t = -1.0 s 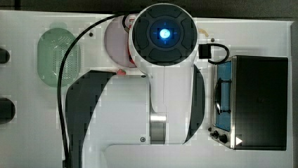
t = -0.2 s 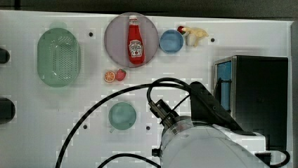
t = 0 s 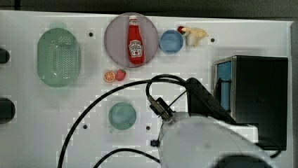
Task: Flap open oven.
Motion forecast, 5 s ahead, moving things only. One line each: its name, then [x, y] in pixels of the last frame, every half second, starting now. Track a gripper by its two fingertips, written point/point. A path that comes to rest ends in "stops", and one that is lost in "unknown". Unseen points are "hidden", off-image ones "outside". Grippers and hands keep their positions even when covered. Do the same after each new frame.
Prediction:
blue oven door with black handle: [223, 95] [223, 95] [223, 95] [223, 95] [223, 95] [223, 95] [223, 95] [222, 95] [215, 95] [207, 95] [200, 95]
gripper: [180, 128]/[166, 112] [175, 125]/[167, 117] [194, 106]/[186, 101] [217, 108]/[208, 105] [228, 105]/[220, 103] [235, 104]/[227, 102] [231, 104]/[223, 103] [230, 103]/[223, 102] [224, 101]/[216, 100] [203, 95]/[196, 95] [185, 97]/[179, 98]

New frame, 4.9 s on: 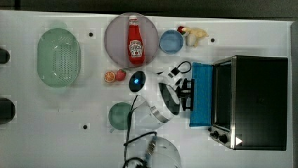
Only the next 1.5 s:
gripper: [188, 96]/[181, 96] [181, 99]/[176, 99] [180, 98]/[175, 98] [175, 88]/[169, 86]

